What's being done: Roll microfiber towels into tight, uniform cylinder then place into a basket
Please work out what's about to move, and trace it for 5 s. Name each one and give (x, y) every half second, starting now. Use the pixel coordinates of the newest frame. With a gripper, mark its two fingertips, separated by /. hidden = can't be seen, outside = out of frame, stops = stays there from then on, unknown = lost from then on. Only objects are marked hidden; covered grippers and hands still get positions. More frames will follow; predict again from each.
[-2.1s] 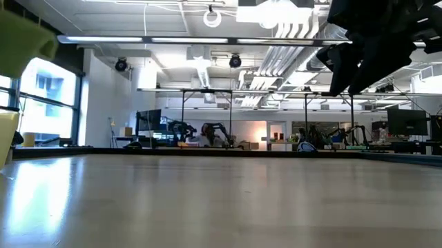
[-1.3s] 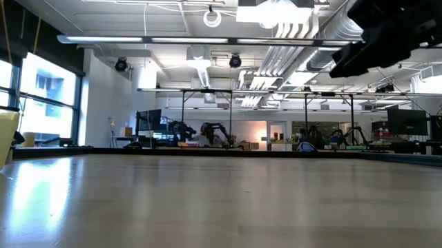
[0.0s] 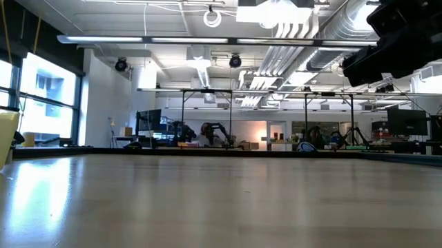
pale yellow plastic basket: (7, 136) (11, 138) (16, 139) (25, 140) stops
robot's left gripper: outside outside outside outside outside outside outside outside (123, 26)/(112, 7) (113, 39)/(95, 14) (112, 47)/(94, 24)
robot's right gripper: (354, 68)/(344, 72) (352, 52)/(343, 57) (364, 96)/(354, 97) (374, 118)/(363, 118) (374, 118)/(363, 118) (374, 118)/(363, 118) (374, 118)/(363, 118) (375, 119)/(364, 119) (376, 122)/(366, 122) stops

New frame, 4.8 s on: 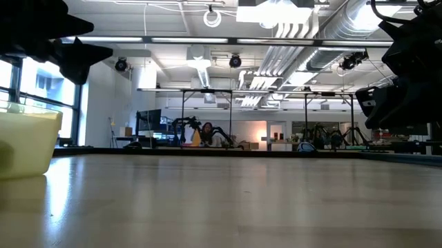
robot's left gripper: (112, 44)/(94, 20) (111, 45)/(92, 22) (105, 15)/outside (113, 19)/outside (116, 26)/(111, 4) (110, 23)/(107, 1) (112, 31)/(111, 11) stops
robot's right gripper: (378, 125)/(367, 125) (378, 125)/(367, 125) (378, 124)/(367, 124) (376, 88)/(366, 89) (344, 82)/(340, 83) (335, 91)/(335, 92) stops

